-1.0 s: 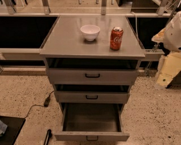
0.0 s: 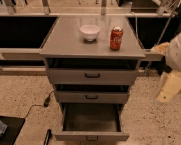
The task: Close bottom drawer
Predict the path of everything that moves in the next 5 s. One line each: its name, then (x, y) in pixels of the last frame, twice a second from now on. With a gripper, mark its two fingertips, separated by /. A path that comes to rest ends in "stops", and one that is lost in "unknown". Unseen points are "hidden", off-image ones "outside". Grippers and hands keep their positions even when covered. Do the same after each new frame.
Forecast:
white robot gripper with yellow fingers: (151, 50)/(157, 103) (139, 85)/(144, 133) (133, 105)/(136, 144) (127, 114)/(131, 144) (123, 118)/(129, 144) (104, 128)/(111, 144) (86, 134)/(93, 144) (91, 135)/(97, 144) (105, 138)/(109, 144) (110, 139)/(113, 144) outside

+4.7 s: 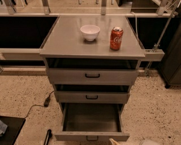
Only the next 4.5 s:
gray drawer with black handle: (92, 122) (92, 122) (92, 122) (92, 122) (92, 122) (92, 122) (92, 122) (92, 122) (92, 120) (92, 115)
white robot gripper with yellow fingers: (109, 139)/(113, 144) outside outside outside outside outside (115, 136)/(106, 144) (116, 136)/(107, 144) (116, 134)/(107, 144) (117, 128)/(106, 143)

